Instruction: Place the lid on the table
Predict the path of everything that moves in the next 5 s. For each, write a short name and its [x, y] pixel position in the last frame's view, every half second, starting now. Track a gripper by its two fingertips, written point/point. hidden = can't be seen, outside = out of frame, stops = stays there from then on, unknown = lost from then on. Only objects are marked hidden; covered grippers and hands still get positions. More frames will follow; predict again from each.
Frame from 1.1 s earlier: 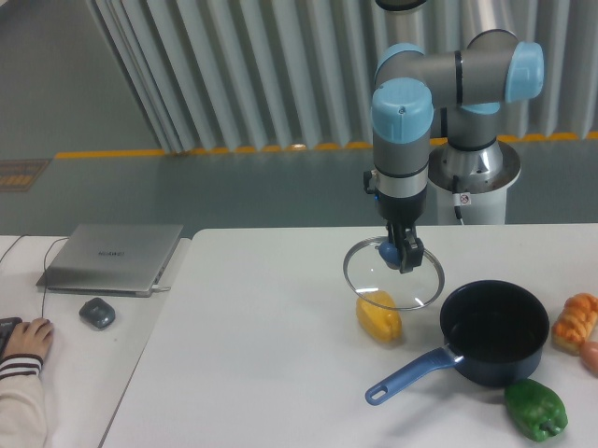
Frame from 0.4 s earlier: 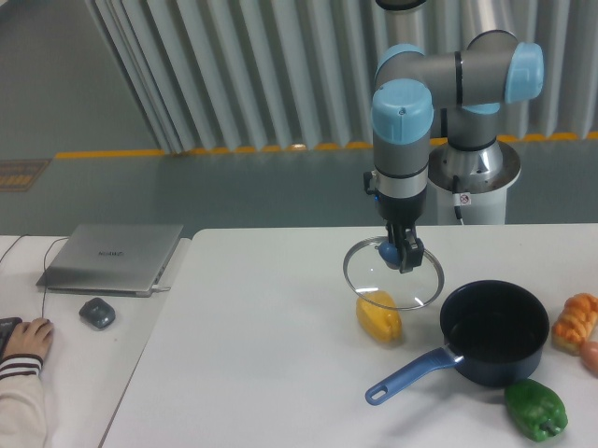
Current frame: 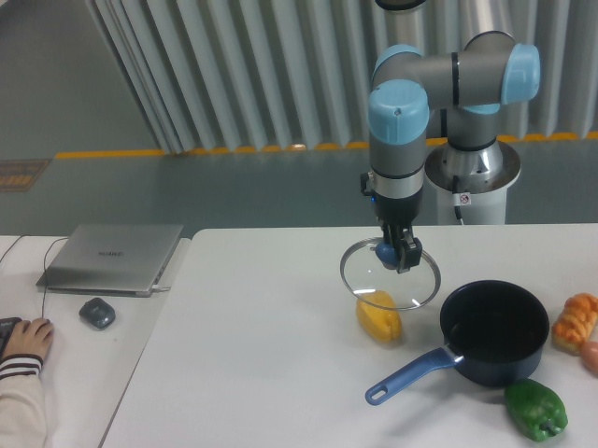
glass lid with blue knob: [390, 273] [380, 279] [357, 280] [330, 286] [317, 290] [306, 295] [302, 298] [306, 301] [308, 302] [313, 303] [316, 304]
gripper: [403, 267]/[394, 250] [392, 270]/[382, 254] [371, 272]/[361, 258] [337, 277]/[328, 264] [328, 286]/[318, 274] [313, 286]/[304, 274] [307, 292]/[299, 280] [312, 294]/[303, 282] [313, 296]/[304, 284] [318, 299]/[308, 284] [323, 300]/[312, 284]

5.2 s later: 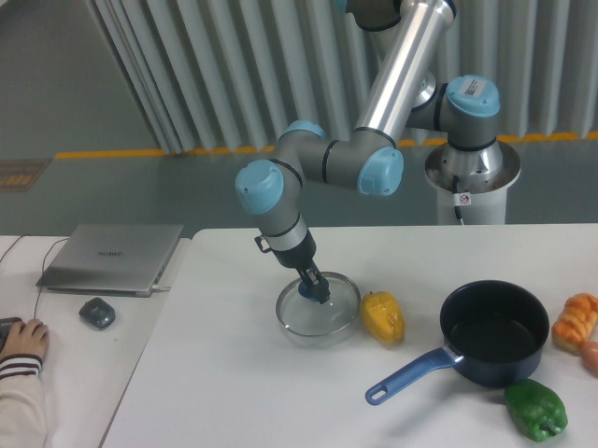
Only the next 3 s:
gripper: [323, 300]/[313, 285] [323, 302]/[312, 286] [321, 302]/[310, 287] [322, 304]/[309, 285] [318, 305]/[300, 278] [331, 290]/[318, 261] [363, 270]/[355, 239]

